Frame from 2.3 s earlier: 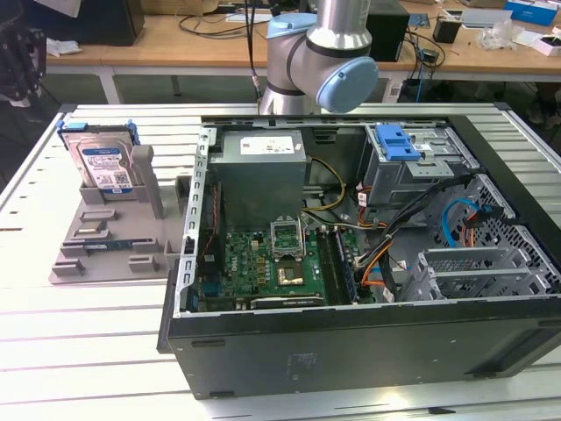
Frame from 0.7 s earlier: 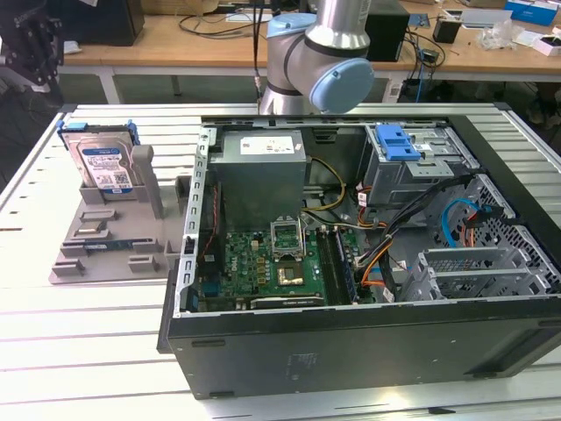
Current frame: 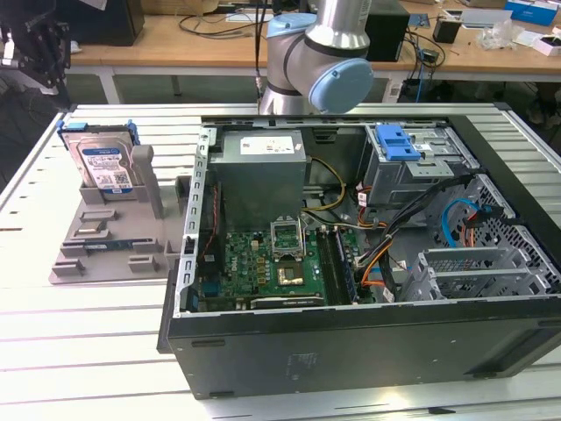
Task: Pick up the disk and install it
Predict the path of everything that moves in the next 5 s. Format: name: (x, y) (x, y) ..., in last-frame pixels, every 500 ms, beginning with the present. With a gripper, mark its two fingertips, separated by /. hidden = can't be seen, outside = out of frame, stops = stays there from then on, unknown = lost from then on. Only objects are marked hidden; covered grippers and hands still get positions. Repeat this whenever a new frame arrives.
black two-finger gripper: (63, 109)/(68, 96) (65, 110)/(71, 97) (68, 112)/(72, 99) (68, 113)/(73, 99) (67, 114)/(74, 99) (65, 116)/(75, 100) (63, 118)/(75, 100) (64, 118)/(76, 100) (67, 118)/(78, 101) (69, 124)/(79, 107) (71, 131)/(81, 113)

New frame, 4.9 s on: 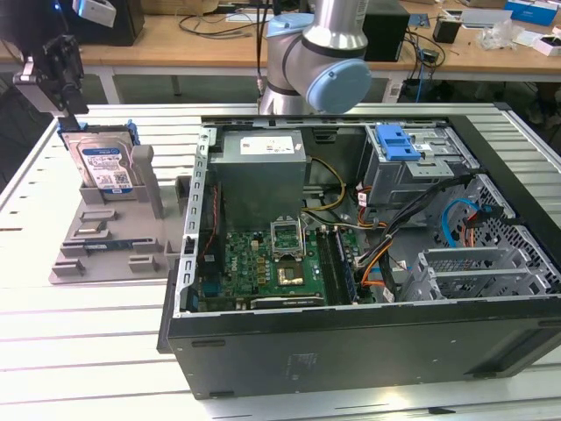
black two-finger gripper: (71, 130)/(81, 112) (73, 134)/(82, 117) (74, 139)/(83, 122) (76, 143)/(85, 127) (80, 149)/(86, 134) (83, 153)/(89, 139) (87, 156)/(91, 144) stops

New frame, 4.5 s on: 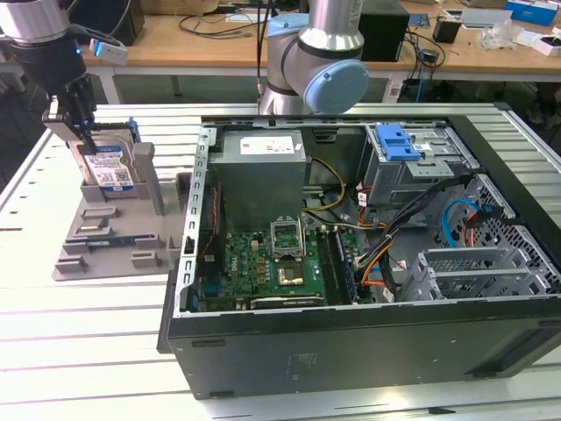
hard drive in blue caddy: (106, 159) (106, 159) (106, 159) (105, 156) (104, 151) (102, 148) (101, 144) (99, 139) (98, 134) (97, 131) (95, 127)
black two-finger gripper: (88, 154)/(91, 146) (88, 154)/(91, 146) (88, 154)/(91, 146) (86, 151)/(90, 143) (84, 146)/(88, 139) (82, 142)/(86, 134) (81, 139)/(84, 131) (78, 133)/(82, 125) (76, 127)/(80, 119) (74, 123)/(79, 115) (72, 119)/(77, 111)

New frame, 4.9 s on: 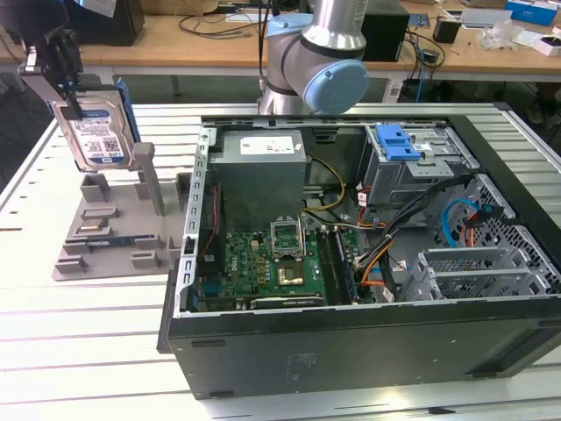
hard drive in blue caddy: (96, 127) (94, 124) (93, 120) (91, 114) (89, 108) (88, 102) (86, 96) (83, 88) (80, 80) (78, 72) (75, 62)
black two-finger gripper: (73, 119)/(77, 111) (71, 117)/(75, 109) (69, 112)/(73, 104) (66, 105)/(71, 98) (63, 99)/(68, 91) (61, 92)/(66, 84) (58, 85)/(63, 77) (54, 77)/(59, 69) (50, 68)/(56, 60) (46, 59)/(52, 51) (41, 49)/(47, 41)

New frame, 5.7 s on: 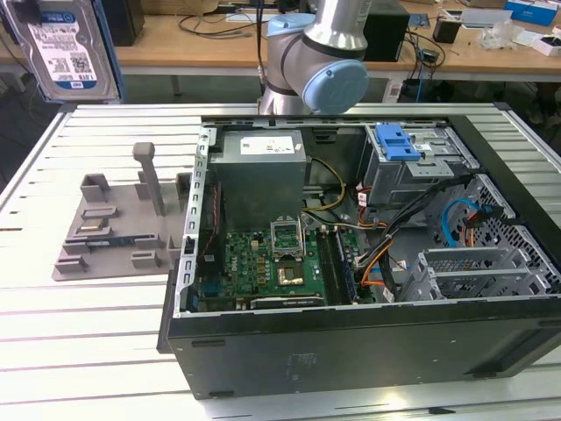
hard drive in blue caddy: (66, 39) (62, 28) (62, 21) (71, 21) (87, 21) (102, 21) (117, 21) (134, 21) (149, 21) (160, 21) (171, 21)
black two-finger gripper: (29, 23)/(36, 16) (23, 10)/(30, 6) (23, 3)/(30, 0) (33, 3)/(39, 0) (51, 3)/(57, 0) (68, 3)/(74, 0) (85, 3)/(91, 0) (105, 3)/(110, 0) (121, 3)/(126, 0) (134, 3)/(138, 0) (146, 3)/(149, 0)

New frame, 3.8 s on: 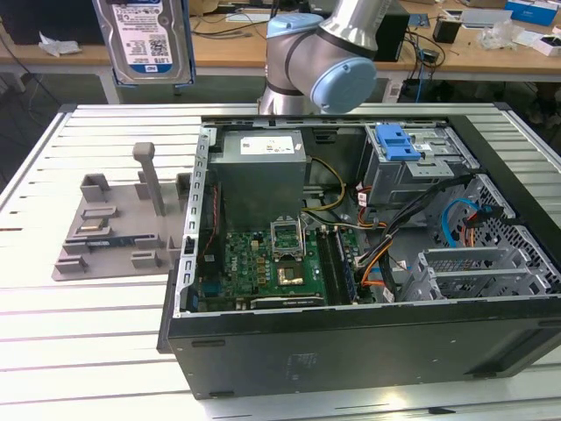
hard drive in blue caddy: (145, 21) (156, 21) (167, 21) (178, 21) (189, 21) (203, 23) (209, 25) (212, 27) (214, 29) (215, 31) (217, 33)
black two-finger gripper: (117, 3)/(121, 0) (129, 3)/(133, 0) (141, 3)/(145, 0) (153, 3)/(156, 0) (166, 3)/(168, 0) (182, 5)/(184, 1) (188, 7)/(190, 1) (190, 9)/(192, 2) (191, 11)/(194, 4) (193, 14)/(195, 7) (194, 16)/(196, 9)

